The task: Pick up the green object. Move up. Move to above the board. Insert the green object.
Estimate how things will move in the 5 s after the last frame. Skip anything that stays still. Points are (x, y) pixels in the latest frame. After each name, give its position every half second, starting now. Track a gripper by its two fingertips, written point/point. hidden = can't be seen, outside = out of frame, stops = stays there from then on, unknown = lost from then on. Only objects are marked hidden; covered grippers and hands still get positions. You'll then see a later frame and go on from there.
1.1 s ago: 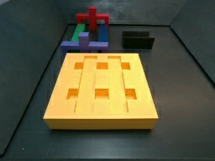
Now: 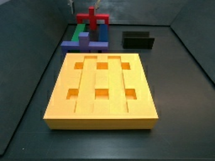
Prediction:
green rectangular bar: (79, 37) (79, 37) (79, 37) (79, 37) (78, 37) (77, 37) (77, 36) (77, 33) (76, 25) (75, 14) hidden
robot gripper: (73, 14)/(95, 14) (70, 26)/(92, 26) (68, 33)/(89, 33) (67, 36)/(88, 36) (69, 37)/(86, 37) (71, 36)/(82, 37) (71, 36)/(82, 36) (71, 32)/(82, 33) (71, 23)/(82, 24) (69, 12)/(82, 13) outside

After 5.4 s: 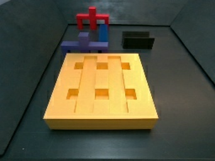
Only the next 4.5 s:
green rectangular bar: hidden hidden hidden hidden (79, 38) (82, 51) (86, 64) (86, 71) (85, 76) (86, 79)
robot gripper: outside outside outside outside (72, 31)/(95, 33) (75, 45)/(96, 46) (79, 58)/(98, 59) (78, 66)/(97, 66) (77, 70)/(95, 71) (78, 73)/(96, 74)

